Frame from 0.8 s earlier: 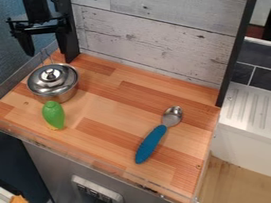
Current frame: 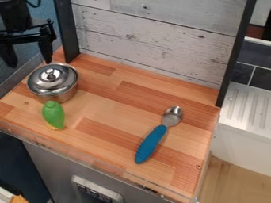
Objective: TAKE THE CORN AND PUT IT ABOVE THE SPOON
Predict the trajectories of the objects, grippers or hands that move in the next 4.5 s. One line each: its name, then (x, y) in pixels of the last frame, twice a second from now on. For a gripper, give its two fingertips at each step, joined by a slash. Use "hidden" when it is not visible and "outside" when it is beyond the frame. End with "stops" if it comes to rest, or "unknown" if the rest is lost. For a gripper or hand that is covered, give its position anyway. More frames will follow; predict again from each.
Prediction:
green and yellow toy corn: (53, 115) (52, 115) (52, 115) (51, 115) (80, 100) (115, 82) (149, 76) (166, 84) (177, 89) (178, 89)
black robot gripper: (13, 67)/(48, 63) (23, 89)/(54, 87) (34, 111)/(61, 111) (38, 120)/(63, 120) (66, 105)/(91, 105) (102, 86)/(127, 86) (136, 80)/(162, 81) (154, 87)/(179, 88) (166, 92)/(189, 93) (160, 91)/(191, 92)

